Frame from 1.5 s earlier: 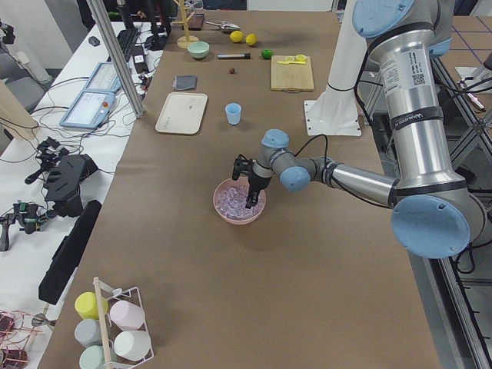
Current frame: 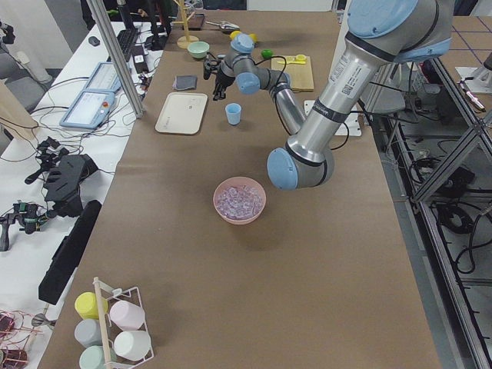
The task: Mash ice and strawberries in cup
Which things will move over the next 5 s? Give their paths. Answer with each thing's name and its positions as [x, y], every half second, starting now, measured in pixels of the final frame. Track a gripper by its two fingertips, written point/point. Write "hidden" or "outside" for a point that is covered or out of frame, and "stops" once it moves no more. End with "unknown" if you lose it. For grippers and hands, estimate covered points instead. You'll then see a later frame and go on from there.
clear ice cube: [215, 100] [220, 103] [225, 106] [230, 108] [231, 109] hidden hidden hidden hidden hidden hidden
robot's left gripper: [214, 101]/[214, 96] [221, 105]/[221, 100] [226, 105]/[226, 101] [227, 109]/[227, 104] [229, 109]/[230, 95] [222, 109]/[224, 94] [207, 127]/[212, 112] [198, 140]/[204, 123] stops
robot's right gripper: [243, 4]/outside [243, 4]/outside [243, 4]/outside [243, 4]/[245, 0] [243, 4]/[244, 0] [233, 12]/[234, 7] [225, 31]/[224, 24] [225, 57]/[224, 51] [230, 67]/[229, 60] [232, 71]/[230, 63] [232, 73]/[231, 65]

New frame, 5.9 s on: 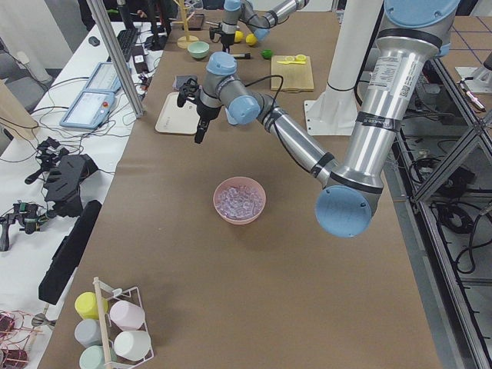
robot's right gripper: [225, 68]/[224, 65] [218, 74]/[218, 72] [228, 92]/[228, 90] [233, 100]/[233, 97] [234, 105]/[233, 103] [233, 107]/[232, 104] [231, 105]/[230, 99] [221, 75]/[222, 68] [223, 41]/[223, 33] [220, 45]/[219, 38] [222, 54]/[221, 46]

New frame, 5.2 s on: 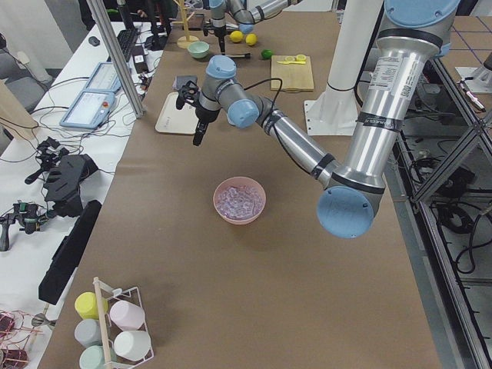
steel muddler with black tip: [234, 56] [234, 56] [234, 56] [234, 56] [233, 55] [231, 53] [218, 44] [217, 47] [216, 52] [218, 62] [220, 73]
robot's left gripper: [196, 145]/[202, 128] [195, 144]/[201, 127] [195, 143]/[201, 126] [195, 142]/[202, 125] [195, 142]/[202, 125] [193, 143]/[200, 126] [193, 141]/[199, 125] [193, 140]/[199, 123] [191, 171]/[193, 151] [199, 208]/[196, 187] [205, 216]/[198, 194]
robot's right gripper: [224, 57]/[223, 49] [226, 58]/[225, 50] [226, 59]/[226, 51] [226, 60]/[226, 54] [226, 60]/[225, 57] [223, 58]/[222, 55] [209, 47]/[208, 44] [203, 39]/[203, 38] [206, 51]/[204, 50] [216, 65]/[213, 64] [212, 63]/[209, 62]

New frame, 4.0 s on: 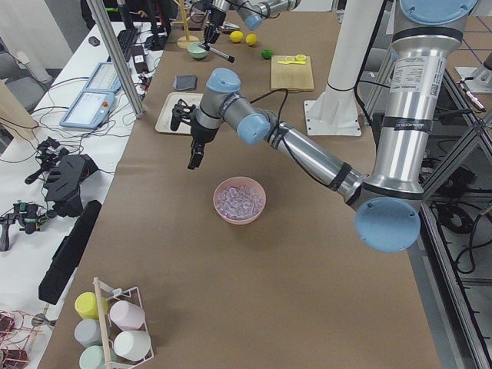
steel muddler with black tip: [216, 52] [218, 62] [220, 72] [222, 79] [224, 84] [226, 89] [228, 95] stops
robot's left gripper: [191, 170]/[193, 151] [199, 208]/[196, 186] [205, 216]/[198, 194] [206, 220]/[199, 198] [206, 222]/[199, 201] stops
robot's right gripper: [206, 51]/[204, 49] [216, 65]/[213, 64] [212, 63]/[209, 62] [214, 69]/[210, 68] [217, 74]/[213, 72] [218, 80]/[215, 79] [222, 86]/[218, 84] [223, 89]/[220, 87] [220, 86]/[217, 84] [212, 79]/[209, 77] [212, 80]/[209, 78]

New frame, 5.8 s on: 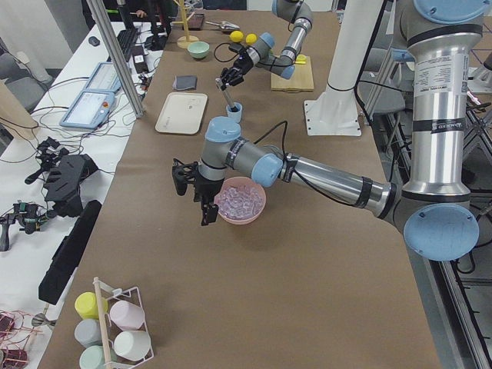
steel muddler with black tip: [227, 97] [223, 87] [222, 84] [224, 86] [225, 88] [221, 77] [214, 56] [206, 34] [209, 29] [220, 36] [229, 46]
robot's left gripper: [204, 225]/[197, 203] [203, 223]/[196, 202] [203, 224]/[196, 202] [201, 224]/[195, 202] [201, 223]/[195, 202] [201, 222]/[195, 201] [196, 209]/[193, 187] [196, 190]/[197, 169] [197, 185]/[201, 164] [197, 181]/[202, 162] [191, 176]/[197, 158]
robot's right gripper: [219, 88]/[216, 86] [214, 75]/[211, 74] [216, 78]/[212, 76] [220, 87]/[216, 85] [220, 86]/[217, 84] [211, 68]/[208, 66] [190, 42]/[188, 40] [186, 24]/[185, 21] [199, 24]/[199, 22] [211, 38]/[212, 36] [221, 50]/[221, 47]

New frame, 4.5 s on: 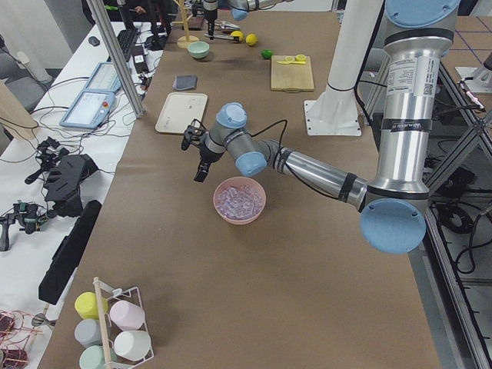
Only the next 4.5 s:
steel muddler with black tip: [221, 37] [230, 47] [233, 51] [235, 54] [235, 60] stops
robot's left gripper: [196, 180]/[202, 161] [191, 176]/[197, 158] [183, 176]/[190, 158] [181, 175]/[189, 158] [181, 175]/[189, 158] [181, 174]/[190, 157] [179, 171]/[189, 154] [177, 178]/[185, 161] [167, 200]/[177, 181] [173, 242]/[185, 218]
robot's right gripper: [212, 39]/[212, 37] [222, 51]/[222, 48] [226, 58]/[226, 55] [227, 59]/[227, 56] [226, 60]/[226, 53] [220, 51]/[221, 43] [223, 26]/[223, 18] [240, 6]/outside [246, 3]/outside [245, 3]/outside

